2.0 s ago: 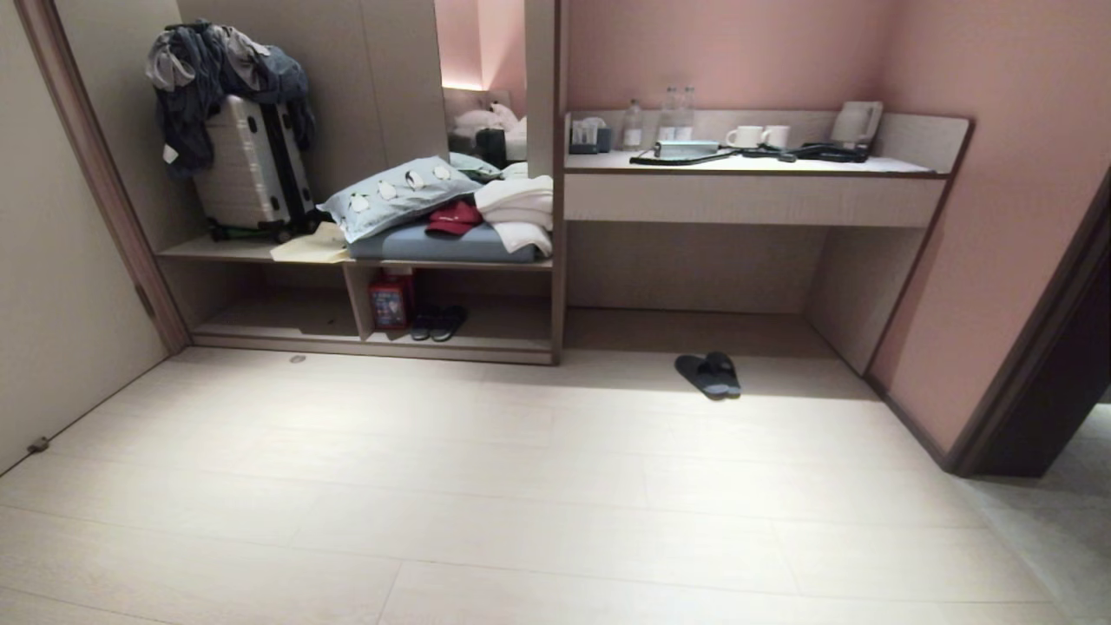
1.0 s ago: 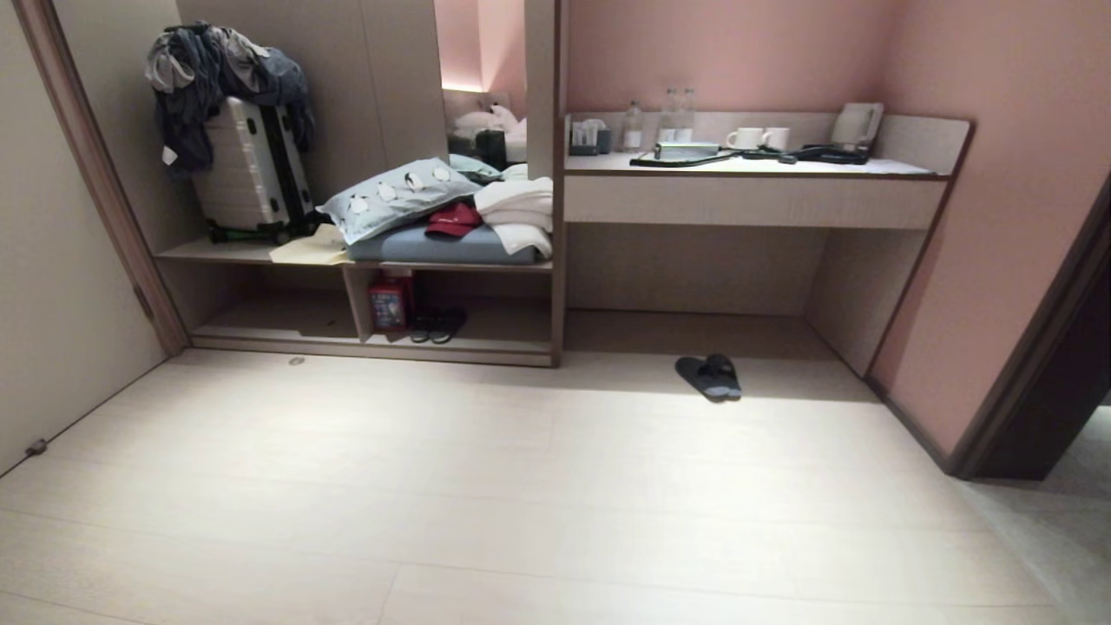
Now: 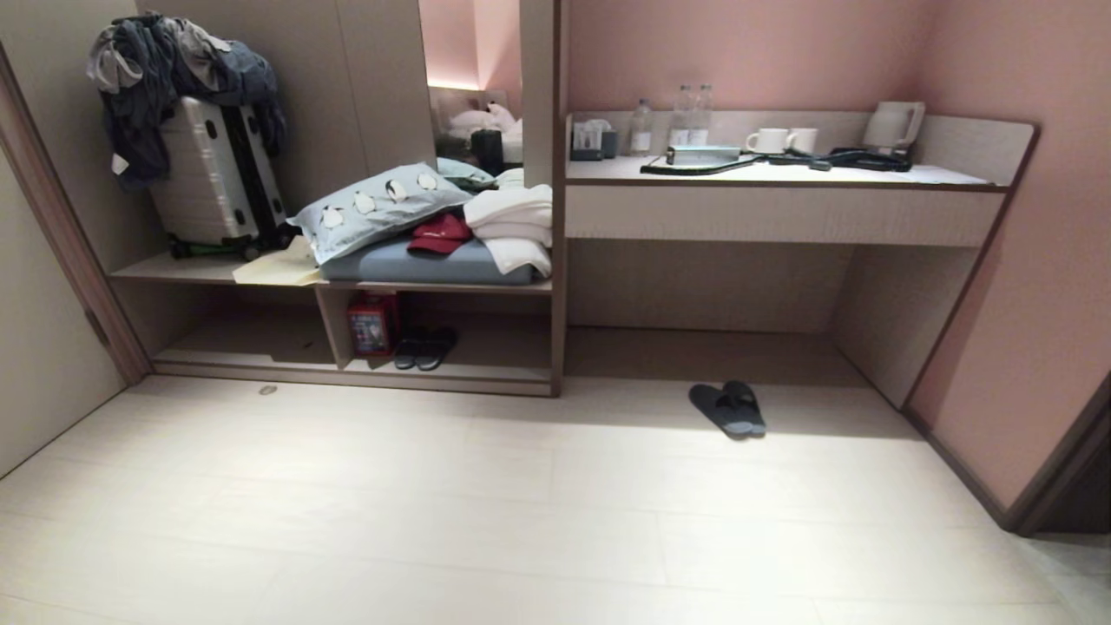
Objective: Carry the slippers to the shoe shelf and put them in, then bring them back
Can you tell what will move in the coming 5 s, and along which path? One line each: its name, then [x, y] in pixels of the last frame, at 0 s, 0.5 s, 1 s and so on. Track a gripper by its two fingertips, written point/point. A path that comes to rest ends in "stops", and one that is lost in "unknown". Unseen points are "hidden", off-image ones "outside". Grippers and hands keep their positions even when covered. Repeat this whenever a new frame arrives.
pair of dark gray fabric slippers: [729, 410] [741, 429] [753, 452] [768, 477] [786, 508] [805, 543] [827, 579] [835, 603] [820, 604] [789, 605] [753, 606]

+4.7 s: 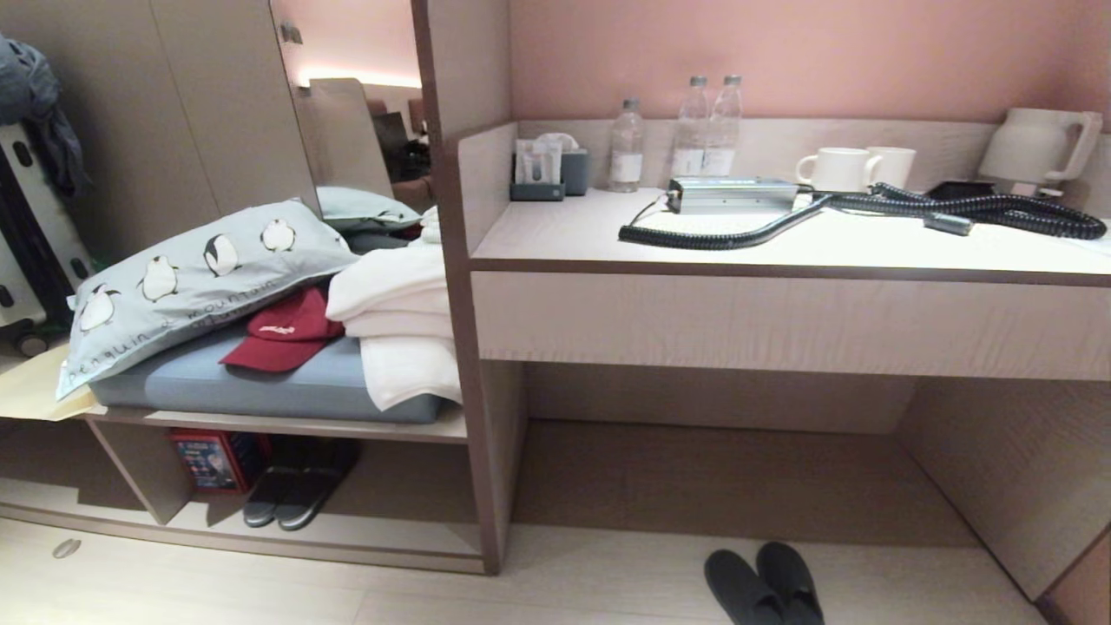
pair of dark gray fabric slippers: [769, 606] [740, 606] [710, 606] [712, 583] [710, 544] [707, 498] [711, 471] [716, 446] [724, 423] [733, 400] [746, 376]

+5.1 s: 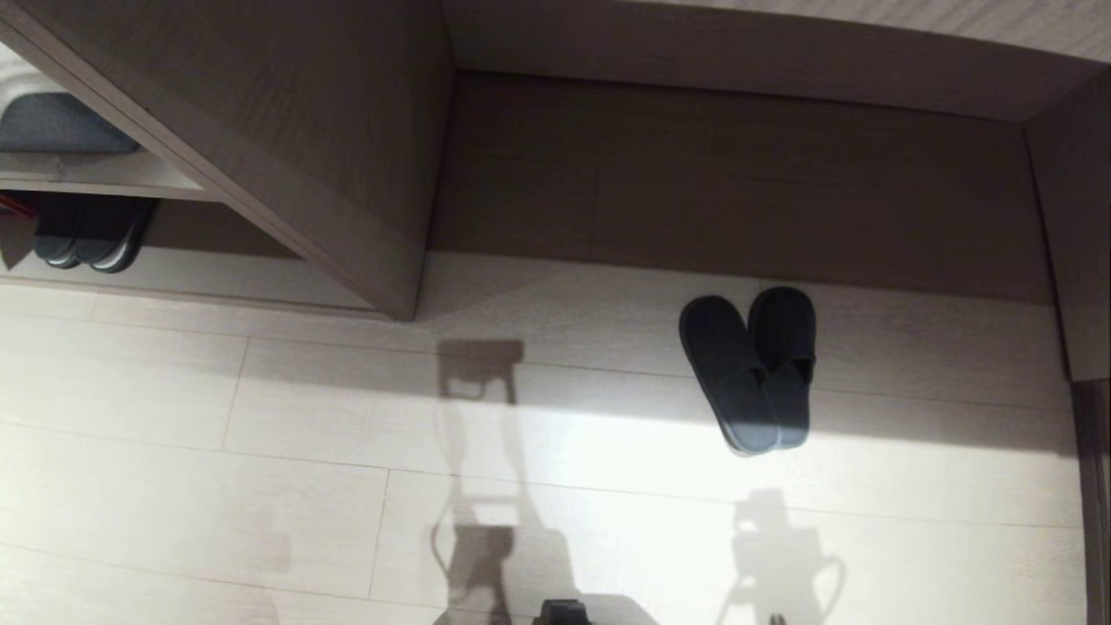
pair of dark gray fabric slippers: [750, 370] [769, 344] [792, 321] [823, 294] [850, 273] [865, 264] stops
robot's right gripper: outside outside outside outside outside outside [1081, 482]/[1084, 482] [903, 360]/[952, 354] [850, 353]/[924, 344] [844, 289]/[932, 279] [834, 271]/[926, 259]

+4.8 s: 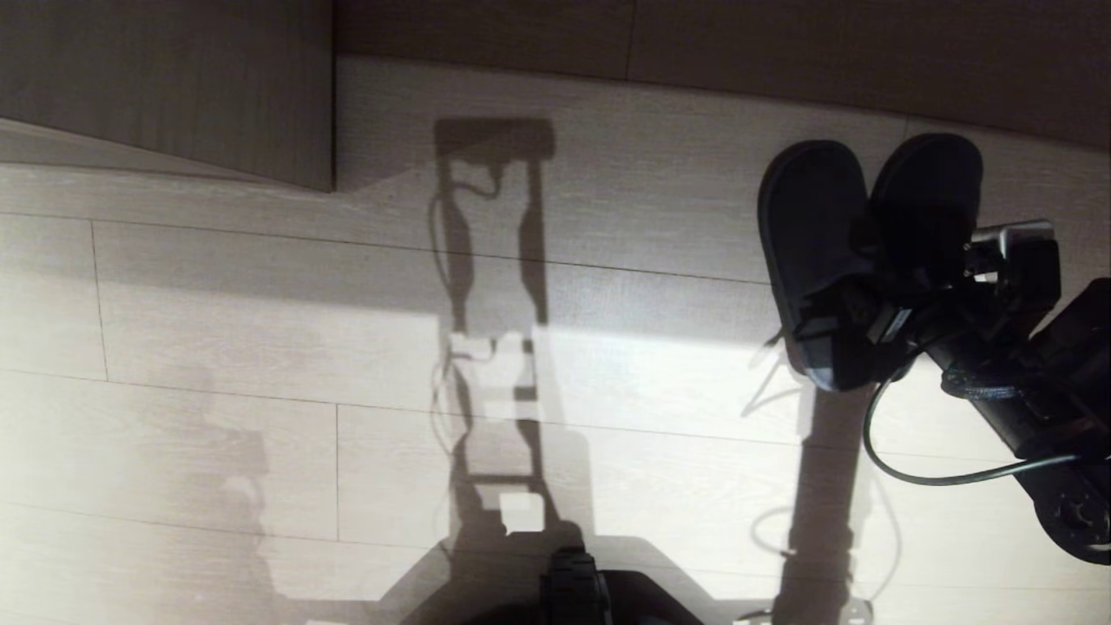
pair of dark gray fabric slippers: [868, 259] [871, 254] [874, 249] [888, 247] [947, 291] [1025, 412] [1074, 508] [1079, 574] [1070, 595] stops
robot's right gripper: [840, 267]/[932, 255] [834, 268]/[927, 256] [841, 239]/[898, 232] [865, 230]/[868, 230] [920, 252]/[924, 251] [1006, 374]/[1010, 373] outside outside outside stops

